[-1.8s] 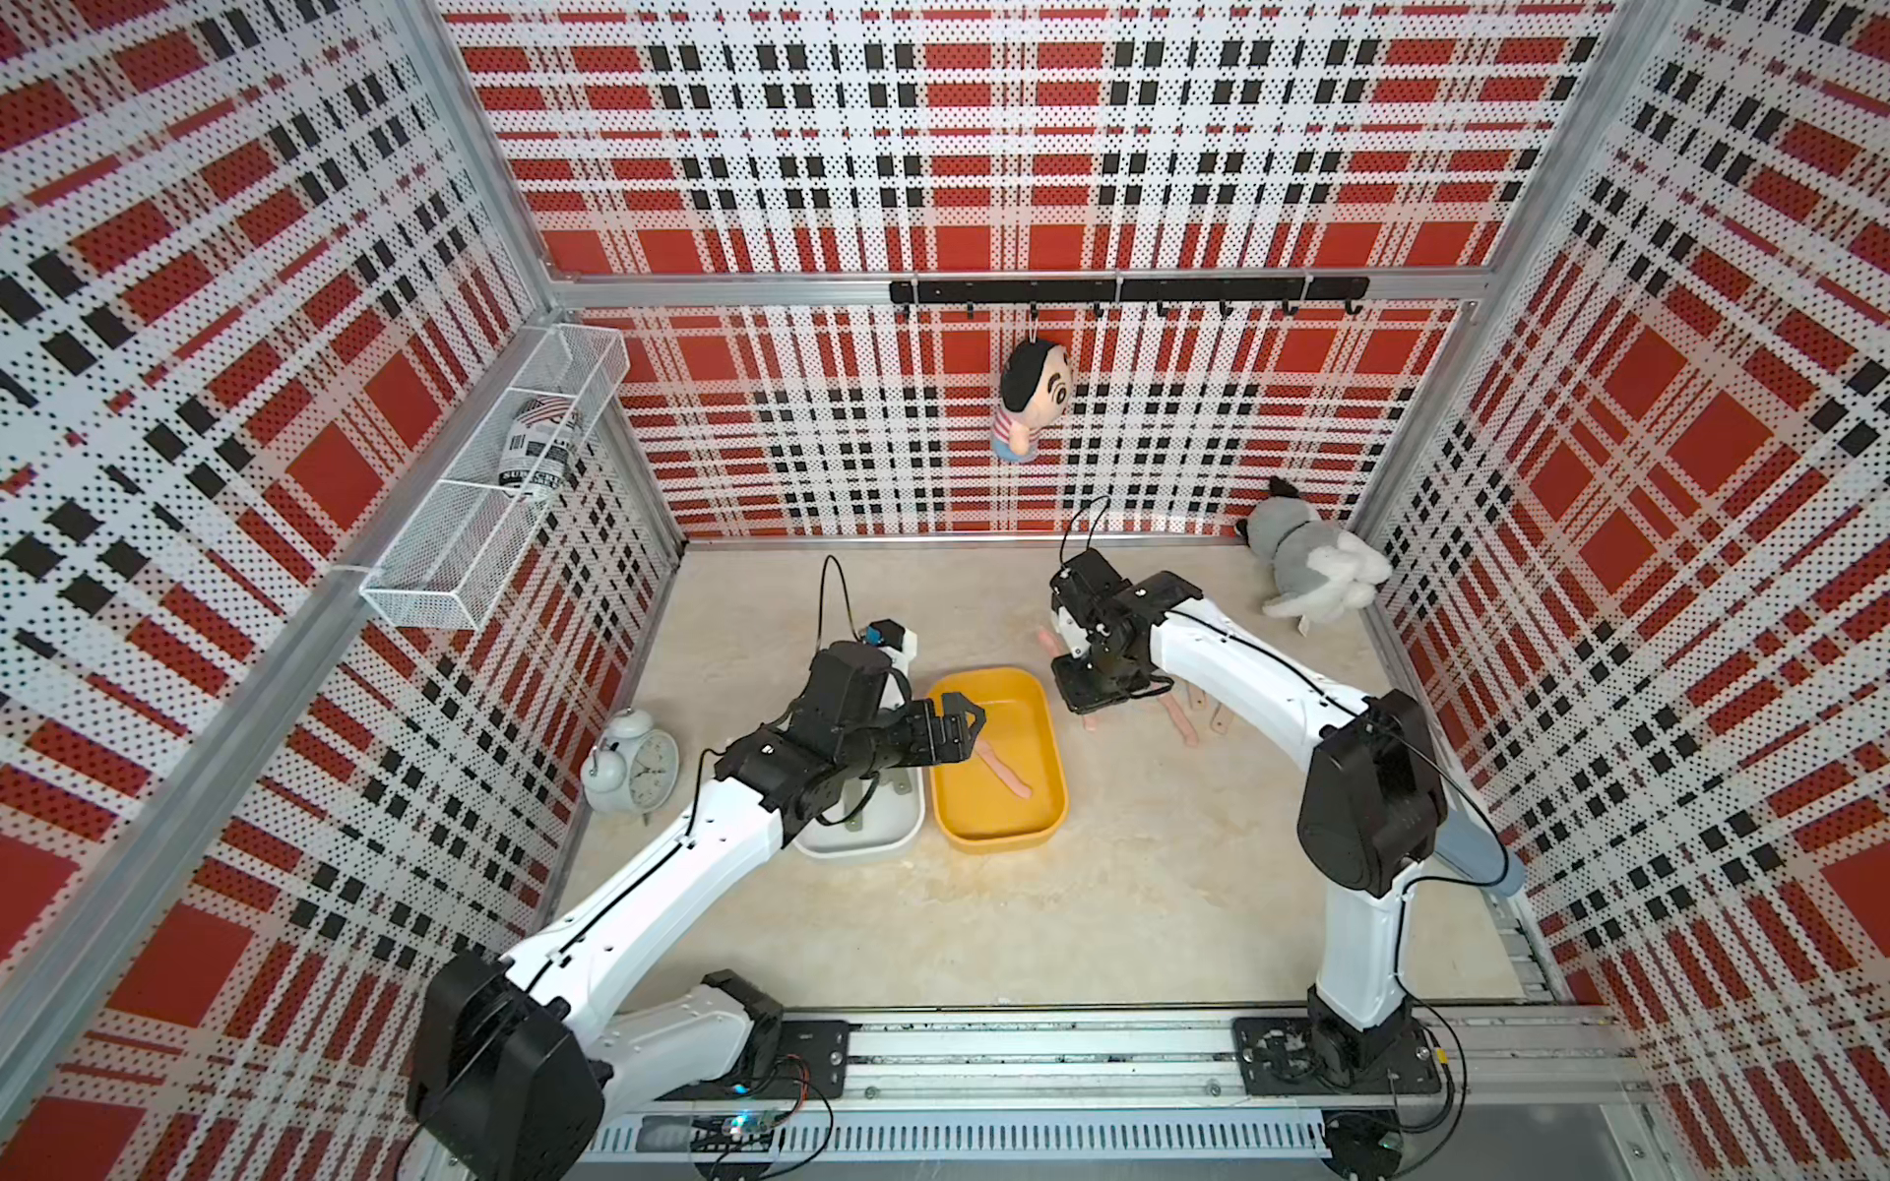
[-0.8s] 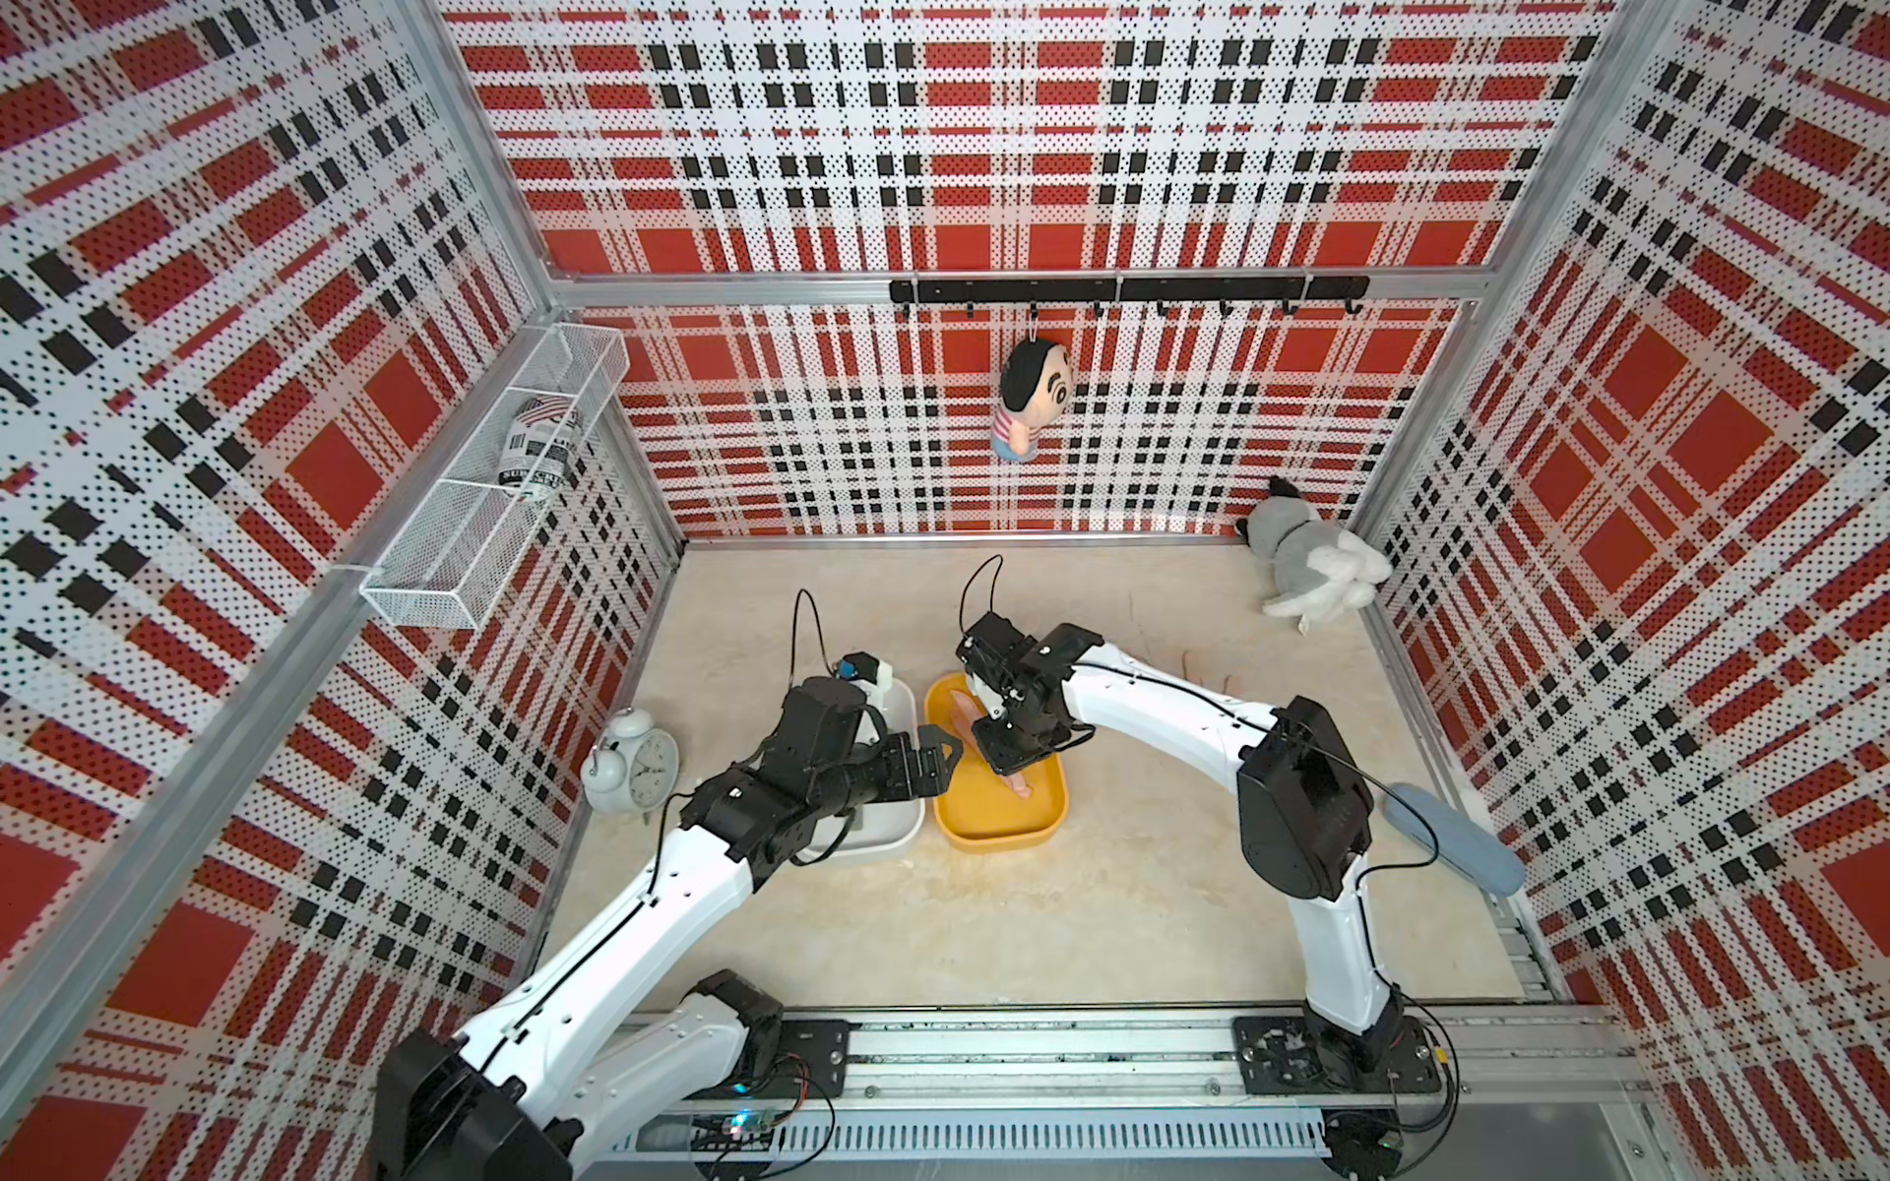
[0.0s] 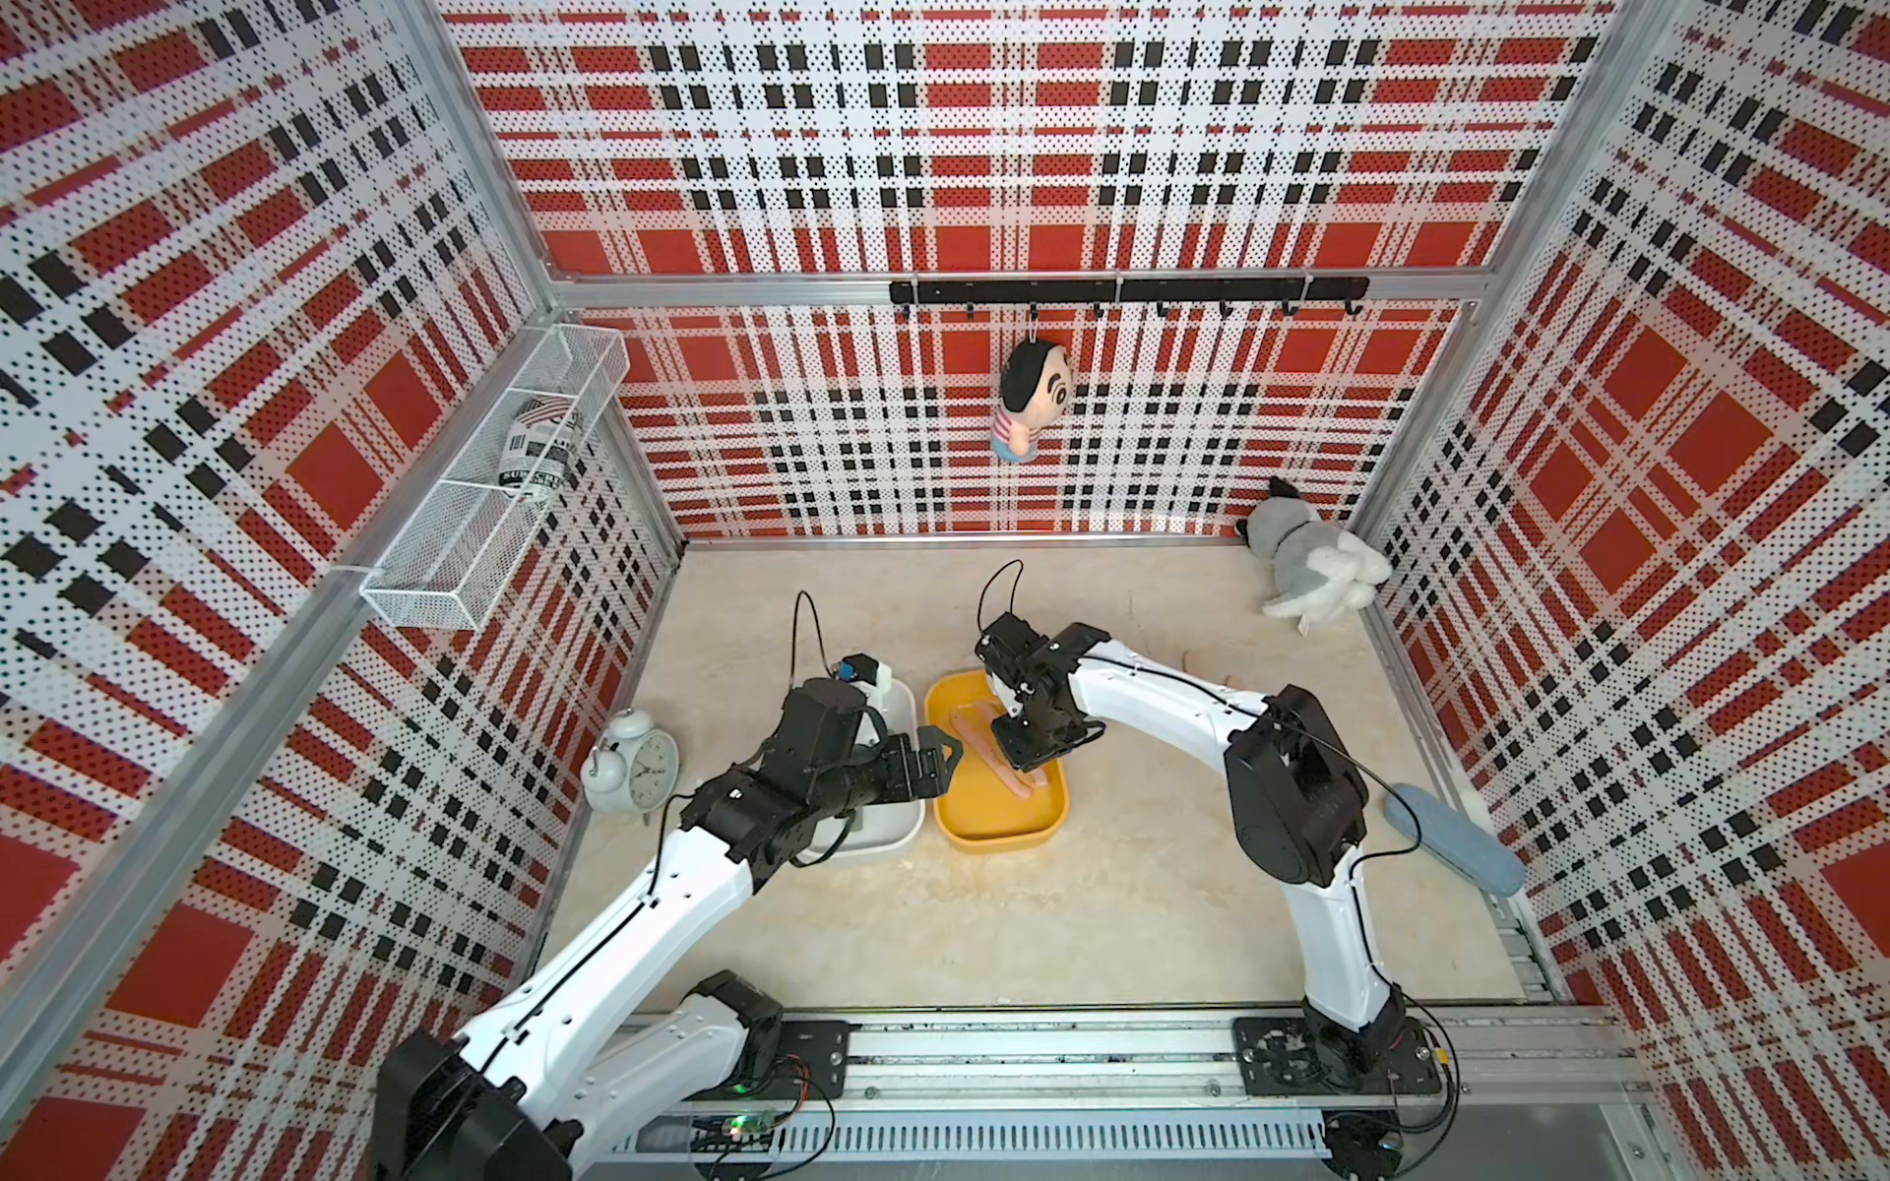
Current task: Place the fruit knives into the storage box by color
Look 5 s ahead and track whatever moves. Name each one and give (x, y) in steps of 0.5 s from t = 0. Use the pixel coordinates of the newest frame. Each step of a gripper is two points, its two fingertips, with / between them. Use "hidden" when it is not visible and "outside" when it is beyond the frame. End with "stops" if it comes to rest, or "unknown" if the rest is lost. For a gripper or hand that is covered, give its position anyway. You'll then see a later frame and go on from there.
robot's left gripper: (892, 757)/(960, 749) (893, 756)/(960, 747) (914, 700)/(982, 692) (979, 682)/(1046, 680) (1018, 678)/(1082, 676) (1021, 685)/(1084, 683) (1013, 690)/(1075, 686) (1005, 696)/(1067, 691) stops
robot's right gripper: (1017, 764)/(1034, 756) (996, 751)/(1039, 733) (1036, 680)/(1090, 669) (1120, 671)/(1174, 669) (1139, 668)/(1188, 666) (1135, 670)/(1177, 667) (1135, 683)/(1174, 679) stops

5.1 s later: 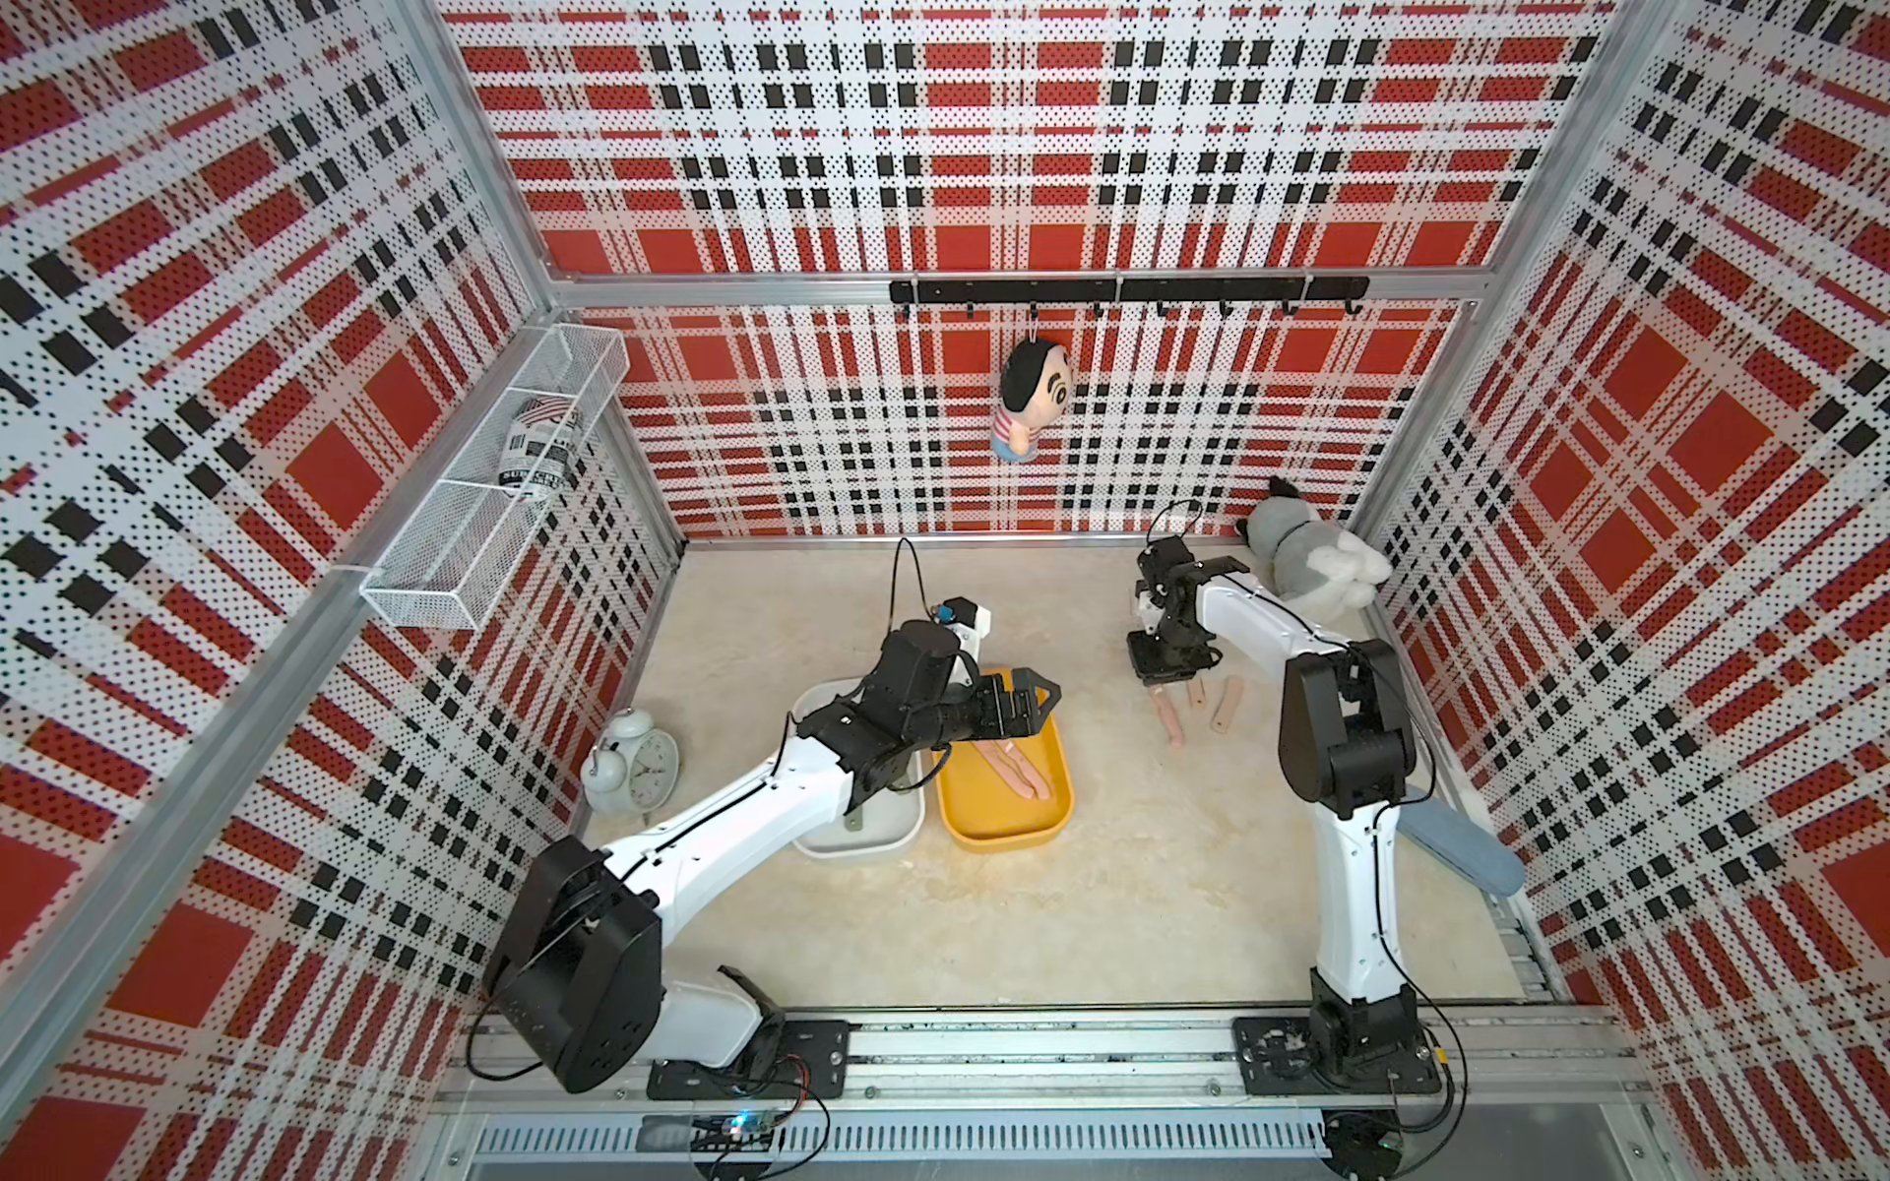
pink fruit knife: (1167, 709) (1148, 704) (1097, 705) (1034, 713) (1009, 742) (995, 766) stops
robot's left gripper: (997, 698)/(1058, 692) (974, 696)/(1037, 691) (934, 718)/(1000, 713) (900, 746)/(967, 739) (896, 780)/(960, 768) (897, 777)/(961, 765) (897, 778)/(960, 766) (896, 776)/(959, 764) (912, 715)/(975, 704) (994, 656)/(1058, 649) (1058, 659)/(1121, 657)
robot's right gripper: (1146, 681)/(1158, 679) (1126, 676)/(1139, 673) (1071, 668)/(1084, 665) (1000, 673)/(1014, 668) (965, 724)/(978, 719) (970, 752)/(983, 747) (957, 755)/(994, 741) (956, 754)/(1003, 735) (1004, 683)/(1055, 669) (1123, 634)/(1175, 636) (1176, 643)/(1225, 650)

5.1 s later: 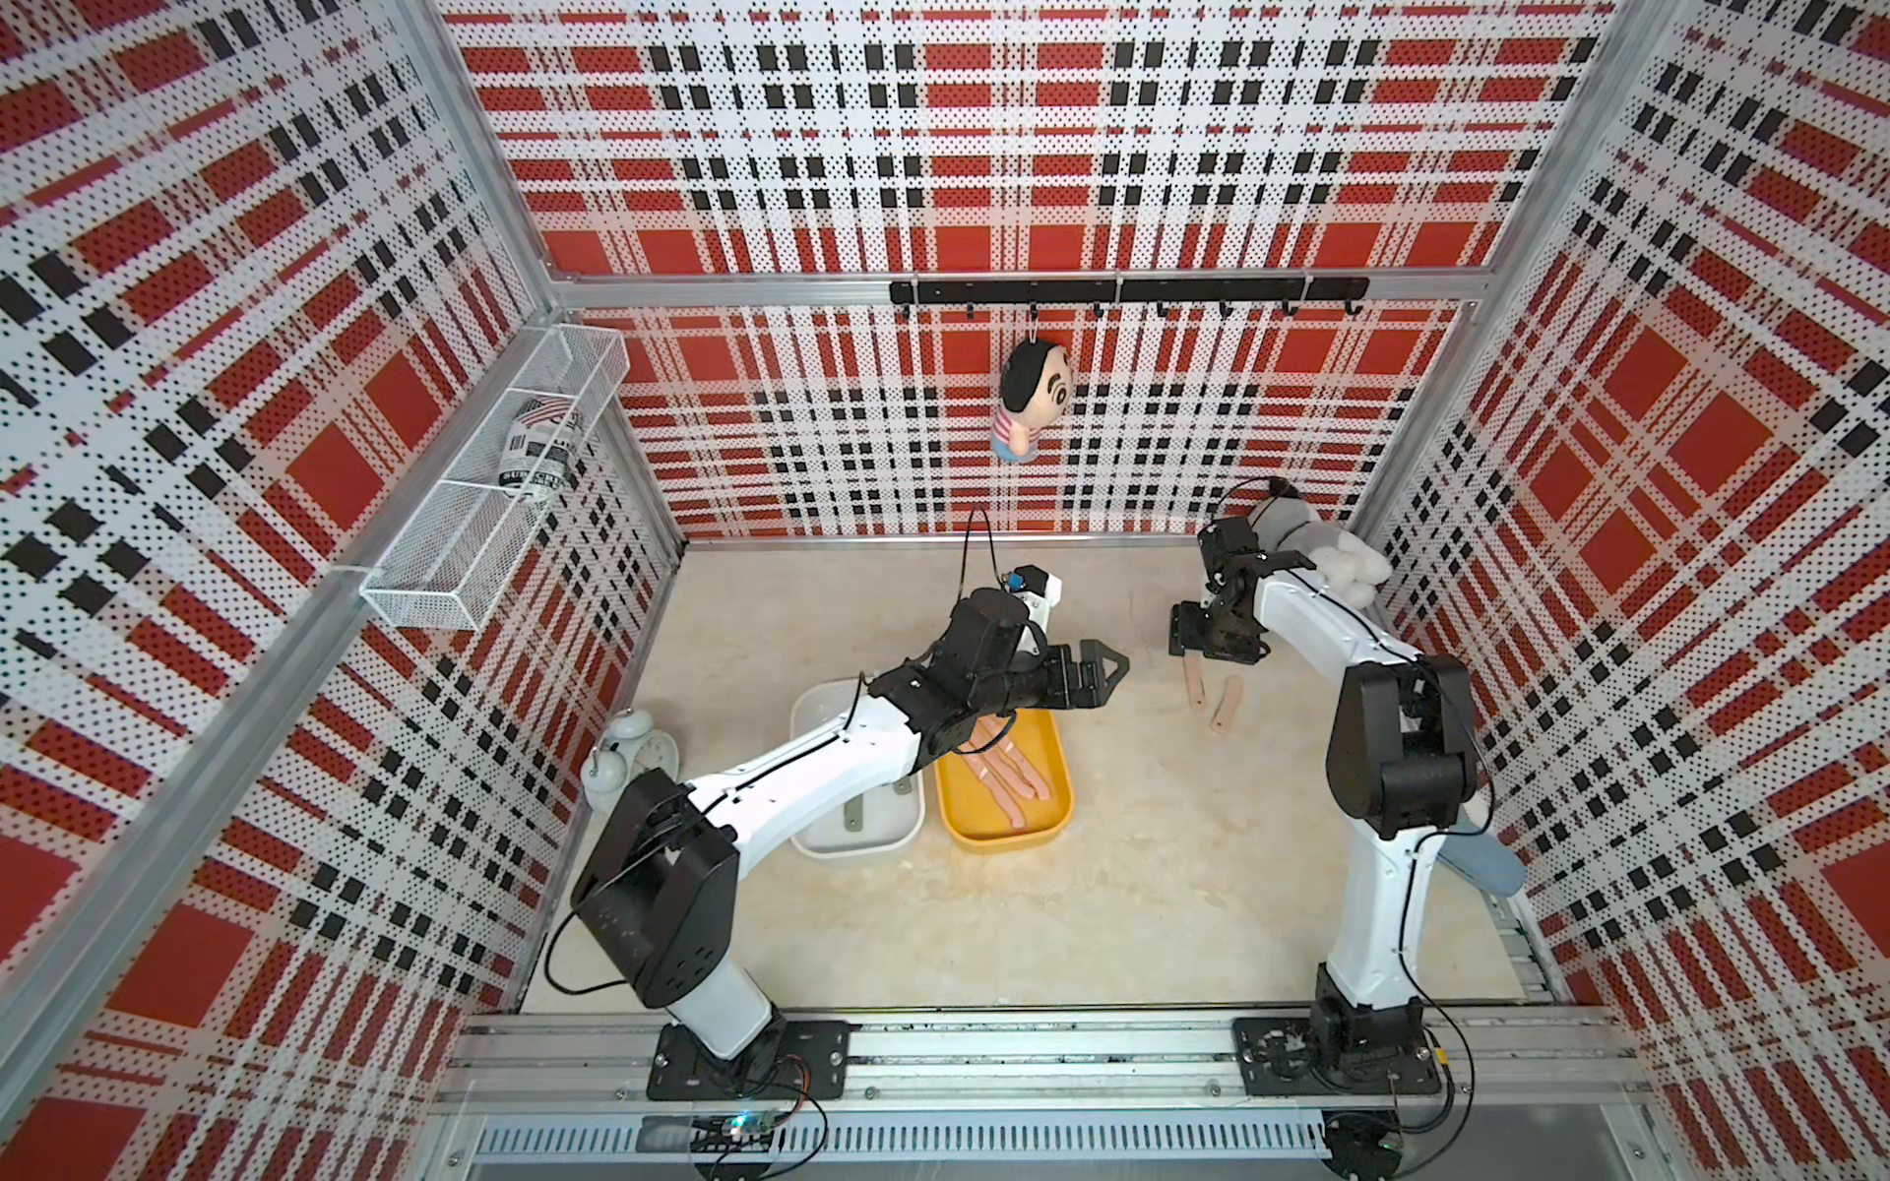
pink fruit knife: (1193, 679) (1193, 679) (1193, 679) (1193, 679) (1195, 679) (1196, 679) (1177, 677) (1143, 676) (1091, 669) (1043, 685) (1003, 721)
robot's left gripper: (1066, 667)/(1129, 665) (1074, 674)/(1136, 673) (1071, 673)/(1133, 673) (1062, 677)/(1126, 677) (1060, 676)/(1124, 676) (1059, 676)/(1123, 676) (1051, 684)/(1114, 684) (1020, 686)/(1084, 684) (964, 700)/(1028, 695) (927, 737)/(992, 730) (912, 759)/(977, 751)
robot's right gripper: (1177, 647)/(1225, 653) (1178, 649)/(1220, 653) (1177, 659)/(1215, 661) (1177, 667)/(1207, 668) (1183, 668)/(1199, 668) (1182, 668)/(1196, 669) (1166, 661)/(1181, 661) (1126, 666)/(1140, 665) (1072, 652)/(1087, 649) (1020, 667)/(1034, 664) (978, 698)/(992, 694)

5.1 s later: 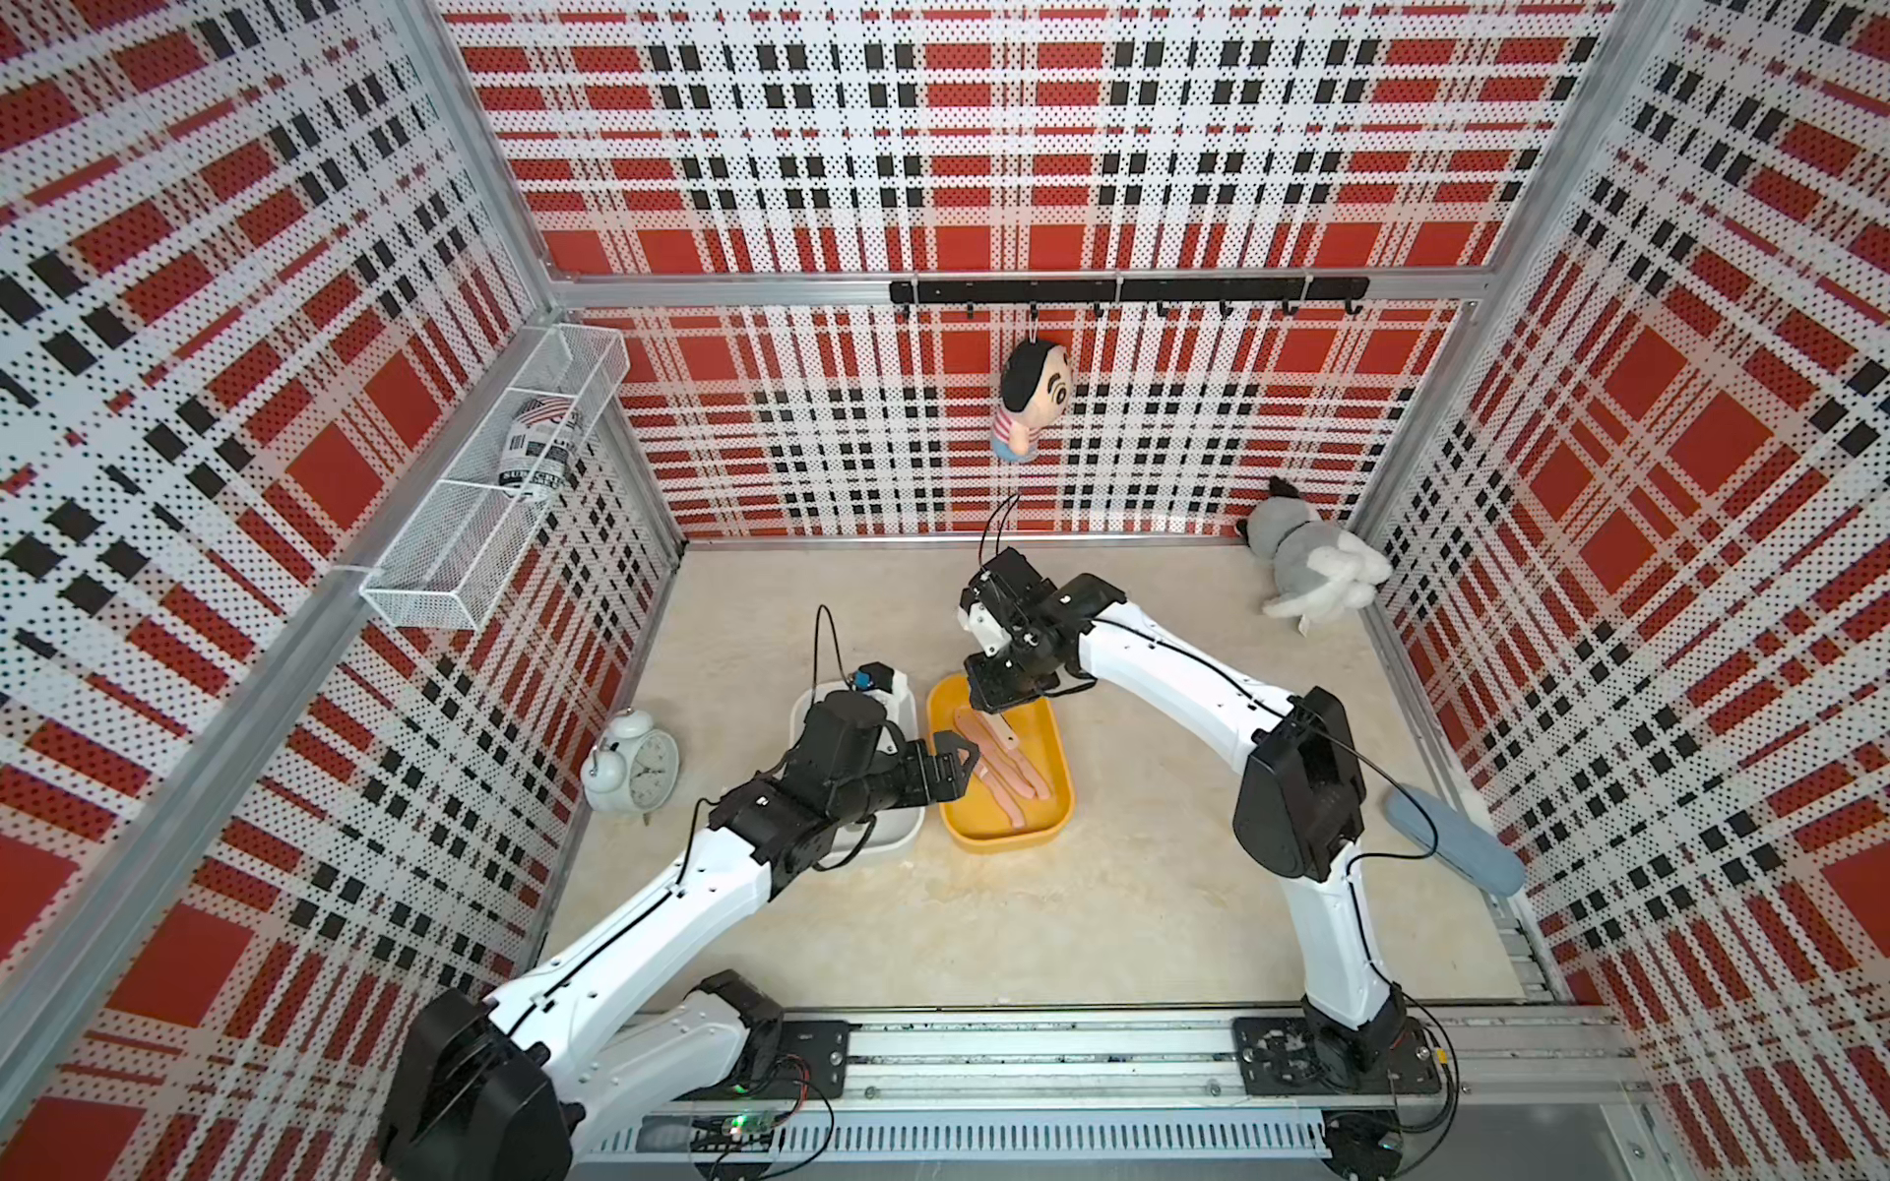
yellow storage box: (998, 756) (998, 756) (998, 756) (998, 756) (998, 756) (998, 756) (998, 756) (998, 756) (1012, 756) (1068, 742) (1091, 738)
pink fruit knife: (1013, 759) (1013, 759) (1013, 759) (1013, 759) (1013, 759) (1013, 759) (1013, 759) (1013, 759) (1027, 762) (1080, 748) (1103, 744)
pink fruit knife: (992, 779) (992, 779) (992, 779) (992, 779) (992, 779) (992, 779) (992, 779) (992, 779) (1003, 785) (1051, 769) (1073, 762)
pink fruit knife: (998, 726) (1004, 738) (1005, 742) (1007, 750) (1007, 750) (1007, 750) (1007, 750) (1007, 750) (1018, 753) (1071, 739) (1094, 735)
pink fruit knife: (1004, 771) (1004, 771) (1004, 771) (1004, 771) (1004, 771) (1004, 771) (1004, 771) (1004, 771) (1021, 771) (1074, 757) (1097, 753)
robot's left gripper: (911, 761)/(976, 752) (908, 772)/(973, 761) (908, 771)/(972, 760) (908, 770)/(972, 759) (909, 763)/(975, 752) (928, 751)/(994, 743) (954, 755)/(1019, 750) (958, 750)/(1022, 745) (952, 745)/(1016, 740) (941, 740)/(1005, 732) (926, 737)/(992, 728)
robot's right gripper: (976, 702)/(990, 698) (979, 718)/(993, 714) (980, 721)/(995, 717) (971, 724)/(1012, 712) (994, 689)/(1041, 679) (1025, 709)/(1073, 699) (1030, 727)/(1068, 719) (1039, 731)/(1054, 728) (1054, 721)/(1059, 720) (1114, 713)/(1119, 713) (1129, 711)/(1151, 711)

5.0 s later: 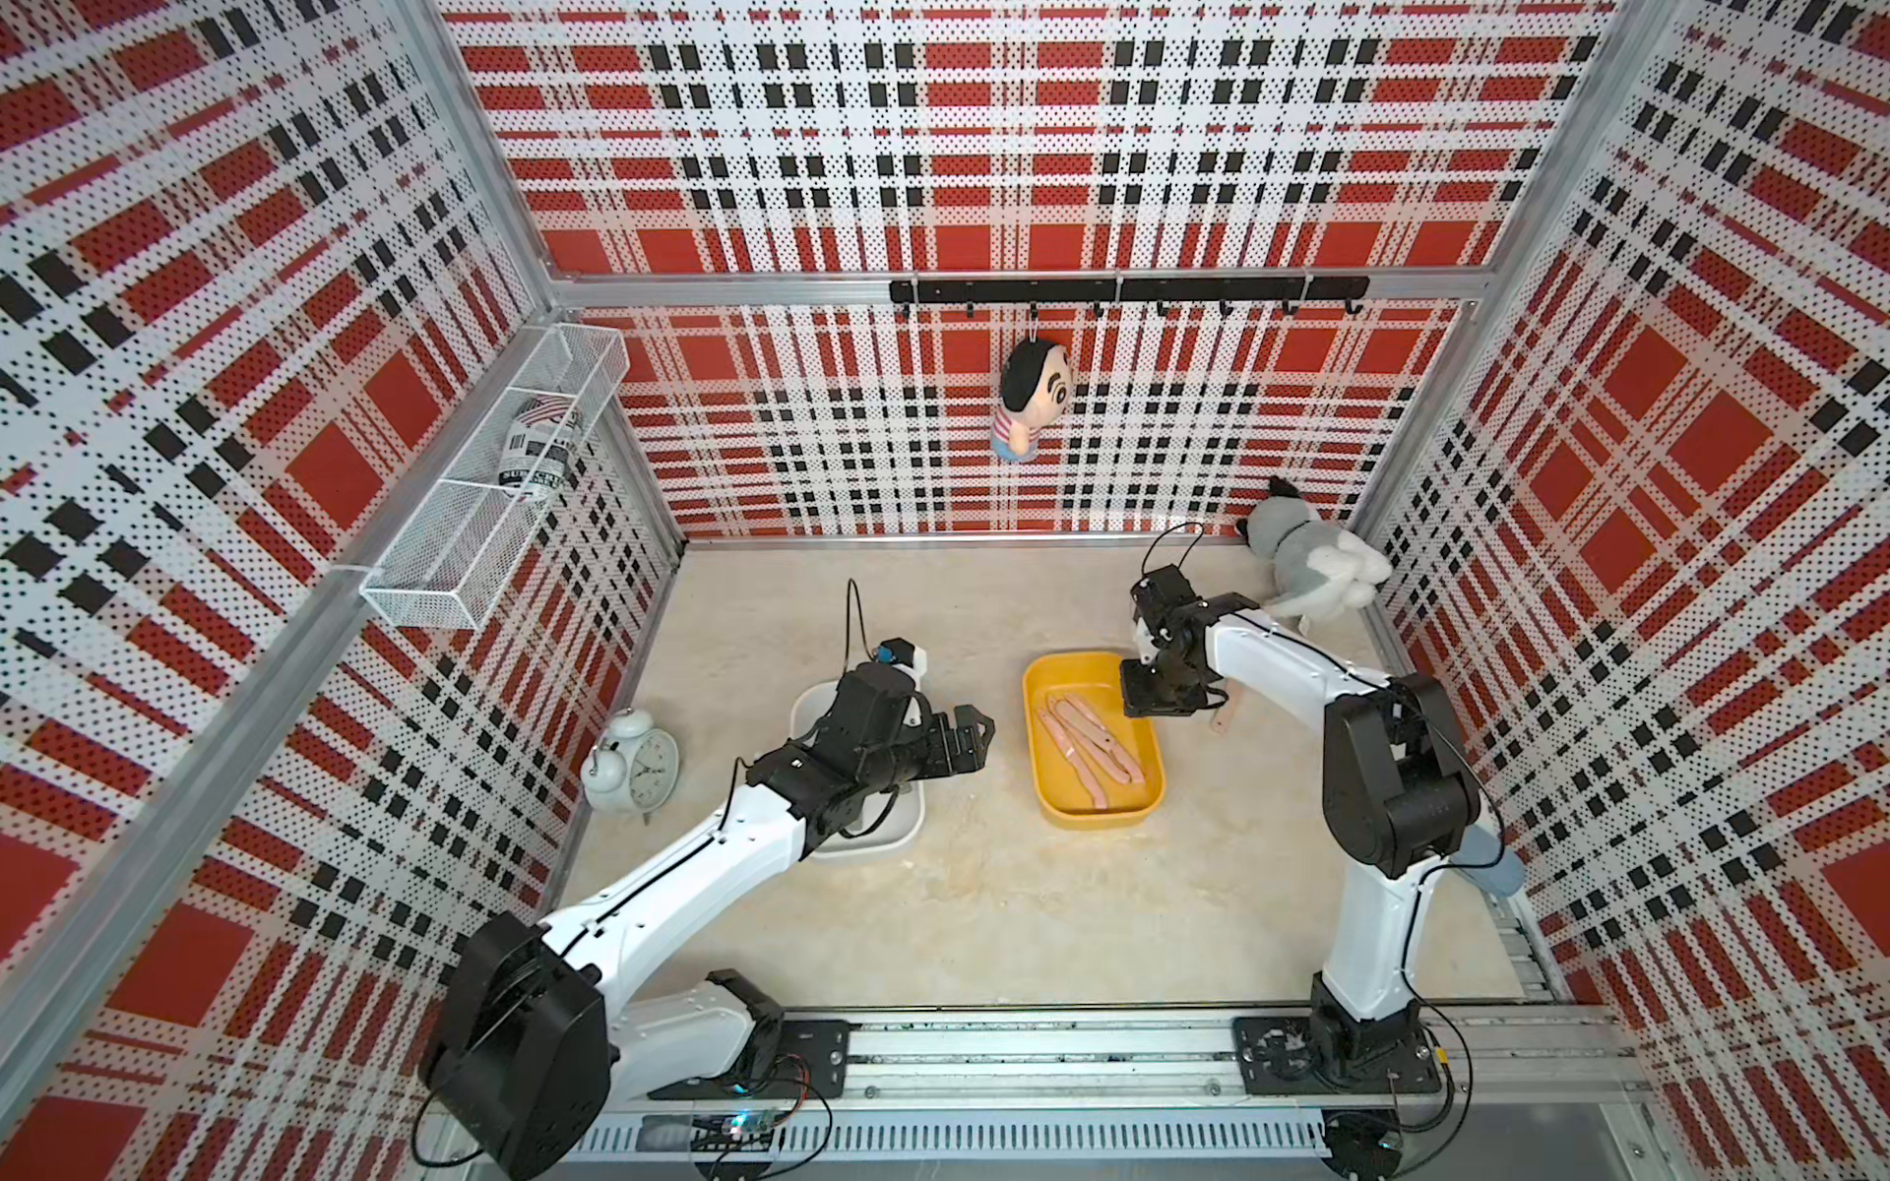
pink fruit knife: (1225, 703) (1225, 703) (1225, 703) (1225, 703) (1226, 702) (1228, 700) (1228, 700) (1227, 699) (1220, 698) (1201, 686) (1170, 661)
robot's left gripper: (924, 736)/(990, 726) (975, 681)/(1039, 675) (1083, 665)/(1143, 666) (1096, 681)/(1156, 683) (1082, 696)/(1143, 698) (1075, 692)/(1135, 692) (1074, 690)/(1133, 691) (1074, 690)/(1133, 690) (1073, 690)/(1133, 690) (1058, 685)/(1118, 683) (1019, 690)/(1080, 687)
robot's right gripper: (1126, 711)/(1153, 711) (1168, 645)/(1221, 655) (1220, 672)/(1271, 690) (1213, 699)/(1258, 712) (1207, 687)/(1245, 696) (1209, 690)/(1241, 697) (1220, 693)/(1240, 696) (1221, 693)/(1236, 695) (1212, 692)/(1227, 695) (1193, 679)/(1208, 680) (1158, 643)/(1174, 643)

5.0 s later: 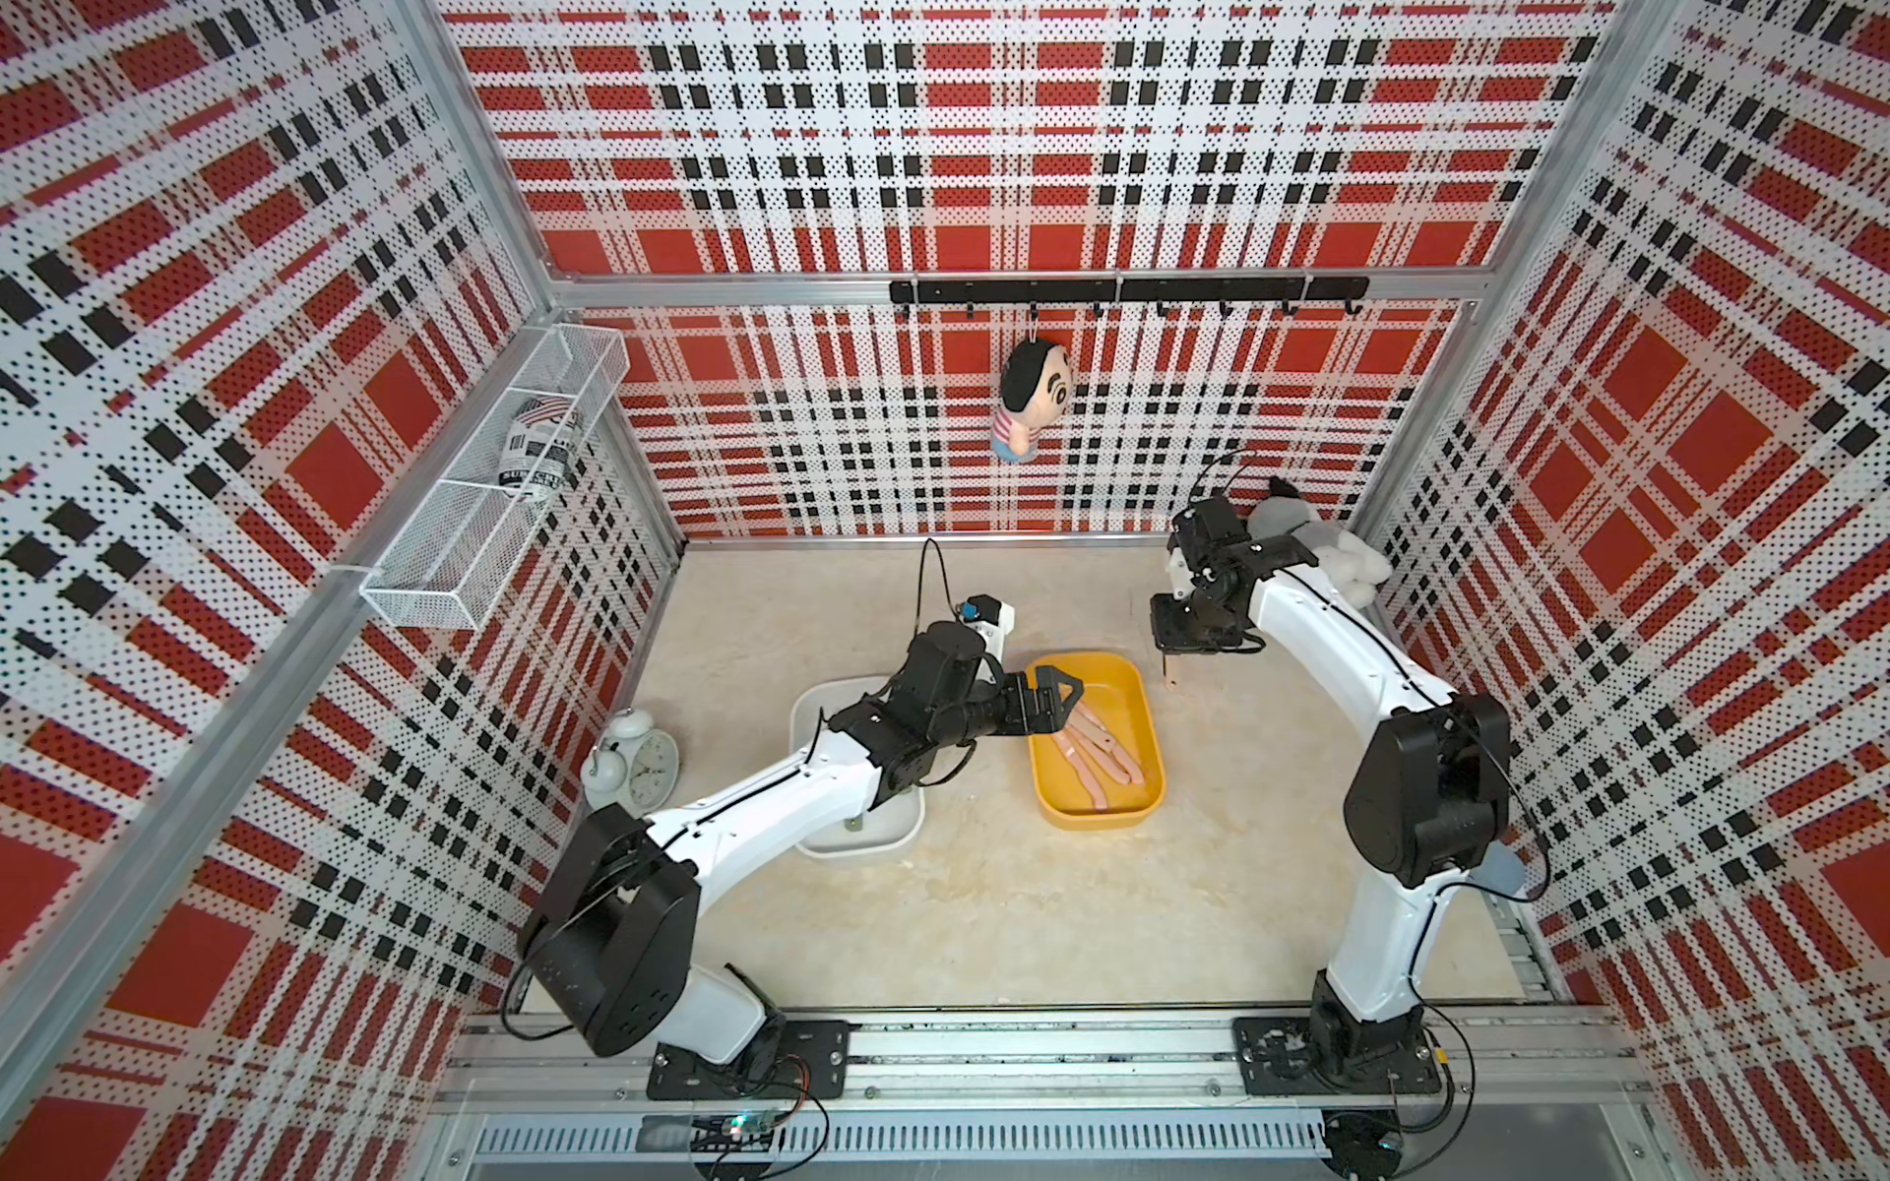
white storage box: (856, 768) (856, 768) (856, 768) (856, 768) (856, 768) (856, 768) (856, 768) (880, 768) (919, 762) (955, 756) (974, 753)
pink fruit knife: (1170, 661) (1081, 691) (1078, 735) (1080, 741) stops
robot's left gripper: (1019, 691)/(1080, 687) (981, 729)/(1043, 725) (976, 747)/(1038, 742) (975, 747)/(1037, 741) (963, 736)/(1026, 729) (887, 709)/(956, 692) (882, 737)/(947, 724) (936, 757)/(999, 747) (977, 749)/(1039, 739) (1009, 748)/(1072, 741) (1013, 722)/(1078, 715)
robot's right gripper: (1158, 643)/(1174, 643) (1069, 670)/(1085, 668) (1063, 725)/(1078, 723) (1051, 724)/(1085, 719) (1045, 720)/(1091, 713) (1039, 667)/(1086, 660) (1086, 673)/(1132, 669) (1101, 681)/(1146, 678) (1102, 683)/(1147, 679) (1107, 686)/(1152, 683) (1123, 687)/(1174, 685)

